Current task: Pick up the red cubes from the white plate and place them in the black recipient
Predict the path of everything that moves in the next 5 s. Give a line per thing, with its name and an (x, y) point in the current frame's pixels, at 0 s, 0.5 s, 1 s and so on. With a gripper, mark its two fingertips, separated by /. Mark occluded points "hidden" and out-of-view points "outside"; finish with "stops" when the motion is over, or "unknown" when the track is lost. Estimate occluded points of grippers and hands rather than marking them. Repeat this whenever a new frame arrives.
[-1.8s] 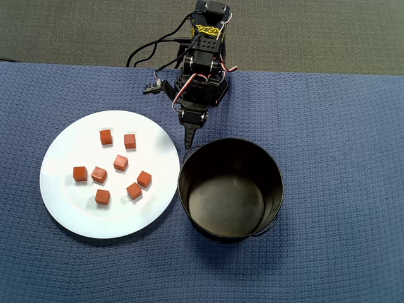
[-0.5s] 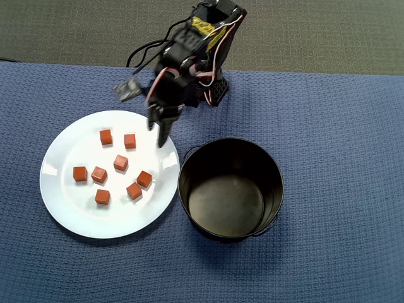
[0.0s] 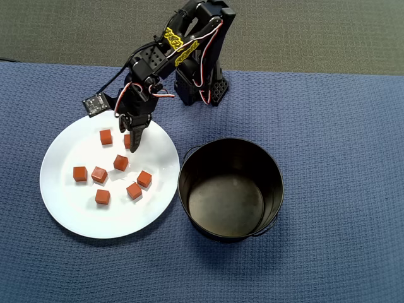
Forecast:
red cube: (130, 141) (130, 141) (130, 141) (130, 141) (166, 161) (210, 186) (255, 211) stops
red cube: (106, 137) (106, 137) (106, 137) (106, 137) (106, 137) (106, 137) (106, 137) (106, 137) (107, 136) (110, 134) (113, 131)
gripper: (122, 136)/(127, 147) (124, 136)/(126, 146) (127, 138)/(127, 145) (127, 140)/(127, 142) (129, 139)/(129, 140) (214, 160)/(214, 162) (147, 147)/(153, 162) (99, 128)/(106, 141) (101, 131)/(105, 142) (104, 134)/(105, 139) (112, 133)/(113, 134)

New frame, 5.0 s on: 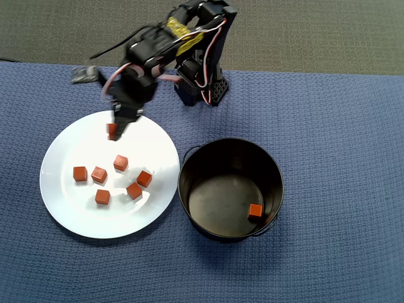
red cube: (113, 131) (197, 175) (247, 202) stops
red cube: (121, 163) (121, 163) (121, 163) (121, 163) (121, 163) (121, 163) (119, 161) (128, 158) (197, 176) (246, 225) (246, 225)
gripper: (112, 133)/(113, 134) (217, 154)/(223, 161) (128, 150)/(130, 162) (117, 152)/(115, 161) (115, 157)/(113, 165) (119, 160)/(116, 167) (124, 159)/(124, 160) (114, 151)/(113, 152) (209, 168)/(209, 170) (146, 156)/(147, 171) (122, 158)/(121, 167)

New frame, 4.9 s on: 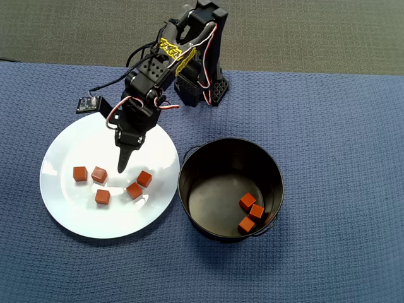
red cube: (247, 202) (247, 202) (247, 202) (247, 202) (247, 202) (247, 202) (247, 202) (247, 202) (247, 202) (247, 202) (247, 193)
red cube: (145, 179) (145, 179) (145, 179) (145, 179) (145, 179) (145, 179) (145, 179) (145, 179) (160, 173) (179, 165) (209, 188)
gripper: (121, 158)/(120, 167) (133, 162)/(130, 171) (136, 158)/(127, 167) (139, 165)/(130, 174) (149, 173)/(143, 182) (157, 172)/(152, 181) (151, 173)/(147, 180) (147, 173)/(144, 182) (146, 173)/(145, 176) (130, 150)/(130, 152) (220, 161)/(224, 175)

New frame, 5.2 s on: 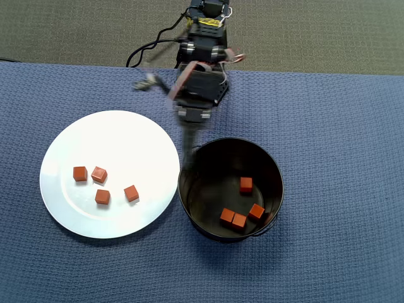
red cube: (256, 212) (256, 212) (256, 212) (256, 212) (256, 212) (256, 212) (256, 212) (256, 212) (256, 212) (258, 206) (258, 204)
red cube: (239, 221) (239, 221) (239, 221) (239, 221) (239, 221) (239, 221) (239, 221) (239, 221) (239, 221) (250, 218) (253, 217)
red cube: (227, 217) (227, 217) (227, 217) (227, 217) (227, 217) (227, 217) (227, 217) (227, 217) (227, 217) (236, 222) (239, 223)
red cube: (131, 193) (131, 193) (131, 193) (131, 193) (131, 193) (130, 191) (129, 189) (132, 169) (200, 192) (225, 215) (225, 218)
gripper: (182, 154)/(184, 168) (130, 162)/(129, 174) (135, 175)/(146, 189) (132, 183)/(144, 196) (125, 187)/(131, 199) (132, 186)/(135, 195) (131, 188)/(132, 189) (118, 176)/(118, 178) (199, 177)/(199, 178) (135, 164)/(134, 177) (104, 167)/(101, 176)

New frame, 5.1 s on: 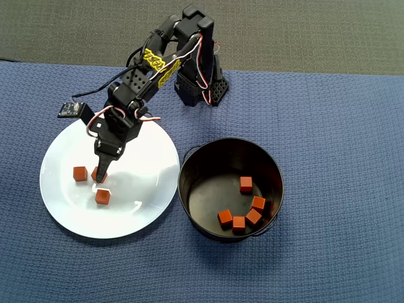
red cube: (225, 218) (225, 218) (225, 218) (225, 218) (225, 218) (225, 218) (225, 218) (225, 218) (225, 218) (225, 221) (225, 227)
red cube: (99, 175) (99, 175) (100, 175) (100, 174) (105, 171) (107, 169) (108, 170) (108, 170) (105, 168) (138, 174) (196, 186)
gripper: (104, 167)/(100, 177) (108, 166)/(104, 176) (100, 168)/(94, 179) (98, 167)/(95, 173) (99, 166)/(99, 167) (103, 167)/(97, 179) (111, 166)/(104, 183) (113, 168)/(110, 174) (113, 169)/(112, 170) (106, 153)/(105, 154) (219, 179)/(223, 189)

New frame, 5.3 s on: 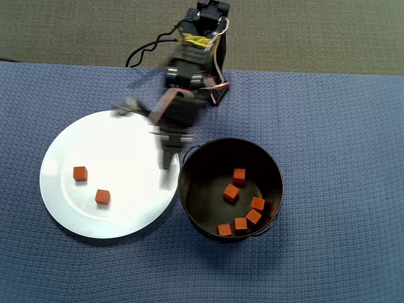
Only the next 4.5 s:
red cube: (103, 197) (103, 197) (103, 197) (103, 197) (103, 197) (104, 197) (108, 193) (111, 190) stops
gripper: (167, 172)/(170, 188) (107, 168)/(104, 179) (109, 178)/(106, 190) (104, 185)/(99, 197) (101, 190)/(96, 201) (103, 189)/(99, 198) (105, 186)/(101, 193) (105, 186)/(103, 190) (112, 185)/(107, 198) (113, 183)/(109, 193)

